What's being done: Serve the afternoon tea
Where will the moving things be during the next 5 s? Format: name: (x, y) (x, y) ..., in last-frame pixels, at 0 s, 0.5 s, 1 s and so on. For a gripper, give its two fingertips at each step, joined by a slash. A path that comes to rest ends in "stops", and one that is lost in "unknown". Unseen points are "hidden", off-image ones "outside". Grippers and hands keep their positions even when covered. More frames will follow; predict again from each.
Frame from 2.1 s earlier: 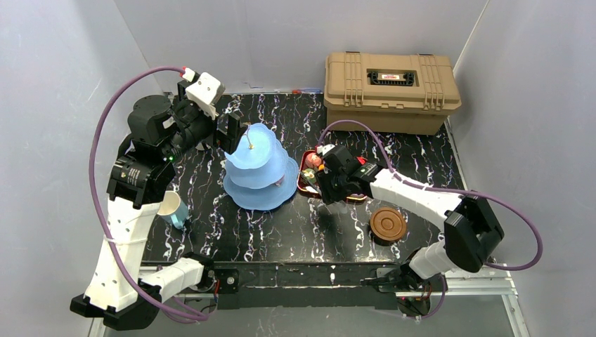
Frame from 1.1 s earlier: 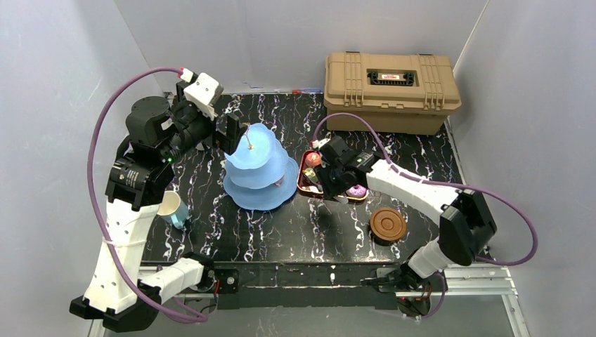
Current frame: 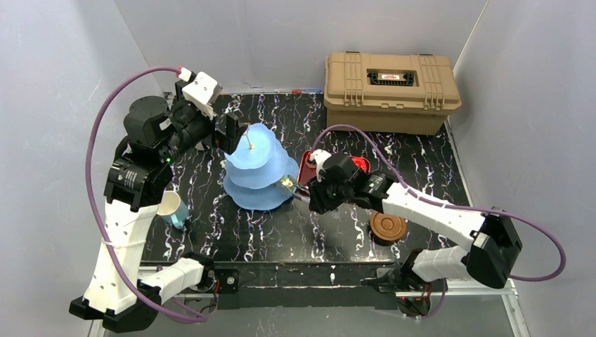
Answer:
metal serving tongs: (305, 194) (296, 203) (296, 204) (296, 205) (296, 205) (306, 194) (331, 197) (354, 201) stops
small green cake: (288, 182) (277, 190) (276, 191) (275, 192) stops
robot's right gripper: (310, 207)/(319, 201) (298, 213)/(307, 207) (297, 213)/(306, 207) (296, 216)/(306, 209) (297, 215)/(307, 209) (307, 205)/(318, 199) (332, 195)/(342, 192) (348, 205)/(361, 202) (350, 207)/(363, 204) (349, 211)/(362, 208) (352, 212)/(365, 209)

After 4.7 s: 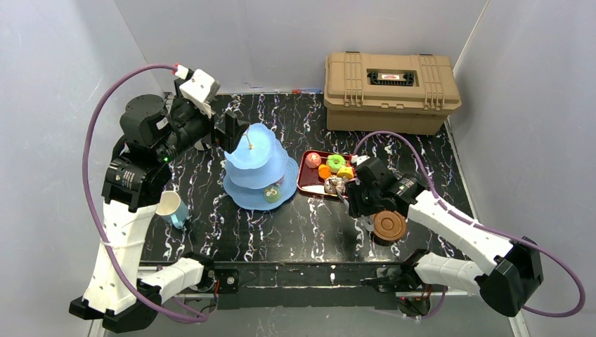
metal serving tongs: (353, 204) (354, 201) (356, 197) (356, 194) (356, 191) (355, 190) (352, 189) (348, 189) stops
robot's right gripper: (350, 213)/(363, 209) (353, 207)/(366, 204) (352, 206)/(365, 203) (350, 208)/(362, 206) (351, 201)/(363, 200) (351, 202)/(364, 202) (348, 198)/(361, 198) (342, 195)/(355, 197) (345, 197)/(360, 198) (345, 195)/(359, 197) (341, 192)/(355, 194)

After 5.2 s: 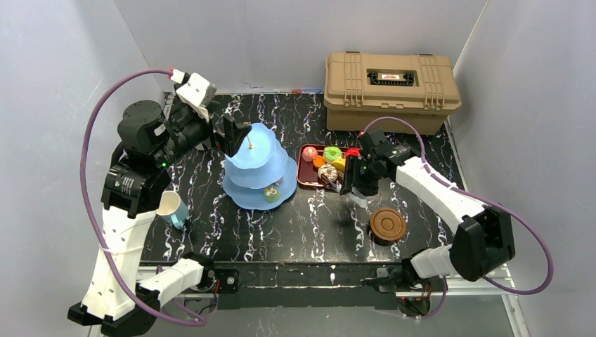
metal serving tongs: (345, 191) (340, 221) (340, 223) (339, 220) (329, 204) (313, 188) (304, 187) (296, 186) (295, 187) (298, 184) (300, 184)
robot's left gripper: (222, 106)/(250, 125) (222, 106)/(250, 125) (223, 112)/(251, 133) (240, 136)/(259, 163) (265, 164)/(268, 199) (299, 180)/(289, 196) (311, 174)/(305, 181) (303, 179)/(303, 180) (307, 181)/(306, 182) (309, 180)/(308, 180) (311, 180)/(311, 180)
robot's right gripper: (341, 192)/(356, 195) (341, 193)/(350, 195) (341, 216)/(356, 215) (344, 222)/(349, 222) (343, 212)/(344, 212) (317, 198)/(317, 198) (302, 198)/(303, 198) (293, 194)/(293, 194) (294, 201)/(294, 201) stops

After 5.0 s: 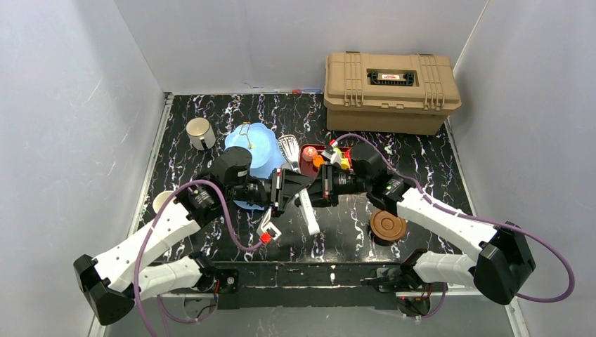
metal serving tongs: (300, 184) (303, 183) (301, 182) (302, 187) (312, 193) (323, 186) stops
robot's left gripper: (312, 180)/(311, 180) (315, 179)/(314, 180) (317, 178)/(316, 178) (311, 170)/(302, 184) (283, 187)/(269, 204) (303, 188)/(287, 204) (317, 183)/(307, 195) (313, 182)/(311, 186) (310, 188)/(308, 191) (314, 185)/(312, 188) (316, 181)/(315, 185)
robot's right gripper: (296, 204)/(296, 204) (298, 207)/(298, 207) (299, 207)/(299, 207) (296, 201)/(296, 201) (326, 197)/(326, 197) (337, 190)/(337, 190) (336, 191)/(336, 191) (331, 189)/(331, 189) (320, 191)/(343, 186) (319, 196)/(339, 190) (318, 194)/(338, 186)

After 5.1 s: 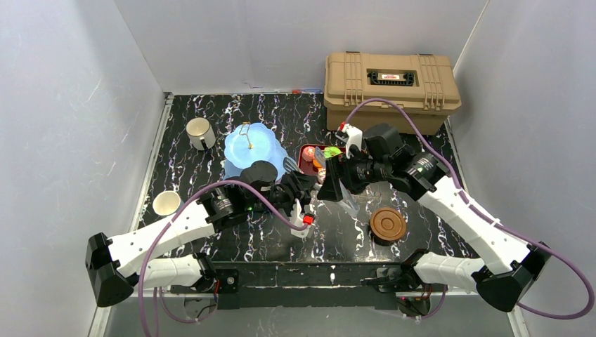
metal serving tongs: (327, 185) (330, 185) (334, 189) (339, 190) (338, 188) (339, 188) (339, 189) (339, 188) (339, 187) (339, 186) (333, 170)
chocolate-drizzled white donut: (328, 176) (328, 176) (328, 176) (328, 176) (328, 176) (328, 176) (328, 176) (327, 175) (327, 175) (326, 174) (320, 160)
robot's left gripper: (316, 181)/(315, 185) (318, 175)/(313, 191) (310, 166)/(305, 191) (296, 165)/(293, 191) (294, 167)/(292, 192) (293, 166)/(291, 191) (293, 165)/(291, 189) (291, 159)/(290, 184) (274, 132)/(283, 160) (267, 127)/(278, 154) (266, 127)/(277, 154)
robot's right gripper: (317, 195)/(336, 186) (320, 196)/(333, 188) (328, 196)/(343, 190) (336, 196)/(353, 190) (333, 195)/(350, 189) (333, 196)/(349, 192) (333, 199)/(349, 196) (333, 203)/(348, 200) (333, 195)/(347, 192) (335, 198)/(350, 194) (330, 176)/(344, 172)

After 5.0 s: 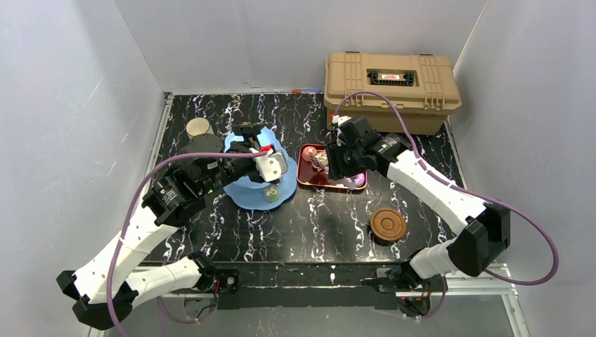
metal serving tongs: (333, 169) (324, 165) (316, 162) (310, 167) (304, 172) (298, 178) (296, 181) (296, 181) (296, 181) (308, 180) (327, 180)
chocolate-drizzled white donut: (320, 160) (309, 154) (298, 149) (292, 154) (285, 159) hidden hidden hidden hidden hidden hidden
robot's right gripper: (330, 175)/(344, 171) (322, 169)/(336, 165) (313, 170)/(325, 165) (308, 180)/(320, 174) (303, 189)/(315, 181) (296, 189)/(307, 180) (294, 191)/(305, 182) (295, 191)/(305, 182) (294, 193)/(305, 182) (297, 189)/(309, 179) (324, 187)/(339, 179)

